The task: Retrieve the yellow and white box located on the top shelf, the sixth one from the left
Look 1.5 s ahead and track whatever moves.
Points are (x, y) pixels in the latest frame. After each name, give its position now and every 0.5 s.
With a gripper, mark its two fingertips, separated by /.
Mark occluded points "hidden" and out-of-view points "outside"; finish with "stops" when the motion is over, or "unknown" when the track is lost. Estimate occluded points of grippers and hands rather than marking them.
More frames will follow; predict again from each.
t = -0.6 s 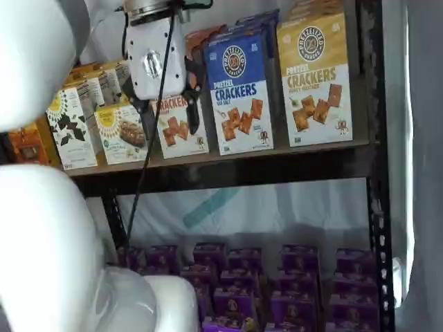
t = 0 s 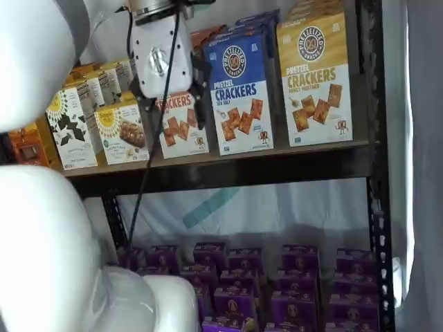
robot gripper: (156, 136)/(201, 129) (199, 119)/(241, 104) (235, 99)/(277, 82) (253, 86)/(296, 70)

